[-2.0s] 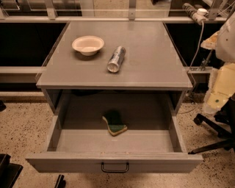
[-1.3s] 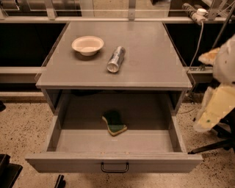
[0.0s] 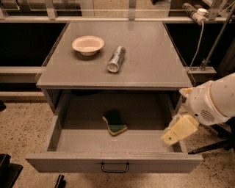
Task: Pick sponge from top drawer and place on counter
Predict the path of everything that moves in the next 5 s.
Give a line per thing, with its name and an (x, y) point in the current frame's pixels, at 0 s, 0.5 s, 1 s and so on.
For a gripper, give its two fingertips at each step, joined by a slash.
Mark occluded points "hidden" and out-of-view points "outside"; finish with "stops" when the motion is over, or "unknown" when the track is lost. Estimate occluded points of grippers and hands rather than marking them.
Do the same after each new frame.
robot gripper with yellow fingers: (163, 142)/(180, 91) (156, 127)/(182, 87) (153, 126)/(182, 86) (145, 125)/(176, 89) (128, 124)/(161, 95) (125, 122)/(159, 95) (116, 127)/(151, 102) (108, 129)/(140, 105) (109, 127)/(142, 104) (103, 125)/(136, 105) (99, 127)/(133, 108)

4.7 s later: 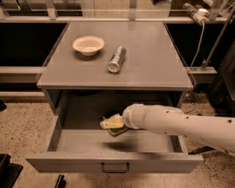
green and yellow sponge: (115, 123) (115, 123) (115, 123) (115, 123) (115, 123) (113, 123) (111, 122) (112, 121) (112, 121) (112, 116) (114, 99)
robot gripper with yellow fingers: (101, 125)/(134, 105) (98, 128)/(133, 109) (97, 132)/(132, 112) (98, 137)/(131, 114) (98, 140)/(131, 115) (101, 136)/(126, 118) (103, 133)/(120, 121) (104, 130)/(121, 120) (104, 131)/(120, 120) (106, 125)/(121, 112) (109, 107)/(122, 90)

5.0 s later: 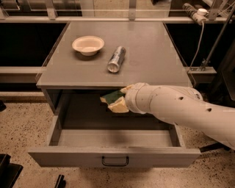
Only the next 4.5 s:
green and yellow sponge: (114, 99) (122, 97) (130, 95) (136, 88) (142, 82) (146, 73) (144, 58) (141, 56) (142, 55) (144, 52)
robot gripper with yellow fingers: (109, 107)/(122, 90) (117, 106)/(131, 89) (125, 106)/(140, 88) (131, 100)/(146, 83) (137, 93)/(152, 77) (141, 84)/(155, 68) (141, 69)/(153, 54) (137, 66)/(149, 52) (137, 65)/(150, 52) (139, 63)/(151, 50)

